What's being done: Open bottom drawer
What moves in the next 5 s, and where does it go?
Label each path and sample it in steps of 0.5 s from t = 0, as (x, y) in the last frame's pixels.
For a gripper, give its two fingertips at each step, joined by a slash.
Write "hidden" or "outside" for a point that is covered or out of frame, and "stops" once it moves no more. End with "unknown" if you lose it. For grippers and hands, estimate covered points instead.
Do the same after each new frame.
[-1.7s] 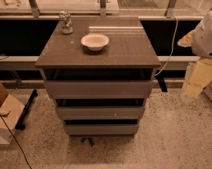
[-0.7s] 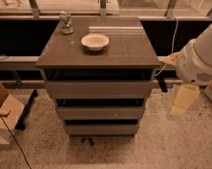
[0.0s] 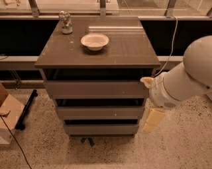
robot gripper with yellow fingers: (141, 80)/(144, 132) (130, 95)/(129, 138) (125, 99)/(124, 140) (121, 107)/(120, 146) (121, 114)/(118, 149) (123, 120)/(118, 150) (126, 124)/(118, 151) (128, 126)/(119, 151) (129, 126)/(119, 150) (129, 126)/(119, 148) (128, 125)/(118, 147)

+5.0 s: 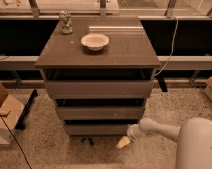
gray drawer: (101, 128) (101, 128) (101, 128) (101, 128) (101, 129) (101, 129) (101, 130) (101, 132) (101, 132) (101, 133) (101, 134)
robot gripper with yellow fingers: (128, 125)/(118, 147) (128, 123)/(117, 145) (127, 120)/(116, 141) (125, 119)/(115, 138) (123, 120)/(115, 135) (122, 122)/(115, 133) (120, 124)/(116, 131) (119, 128)/(116, 135) (119, 128)/(116, 136) (120, 129)/(116, 138) (122, 130)/(114, 145)

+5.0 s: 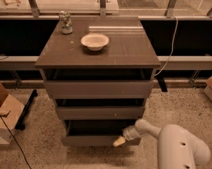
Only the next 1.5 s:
gray drawer: (101, 134) (101, 135) (101, 137) (100, 141)
robot gripper with yellow fingers: (122, 130)/(114, 145) (123, 133)/(114, 150) (124, 136)/(115, 154) (124, 141)/(116, 158)

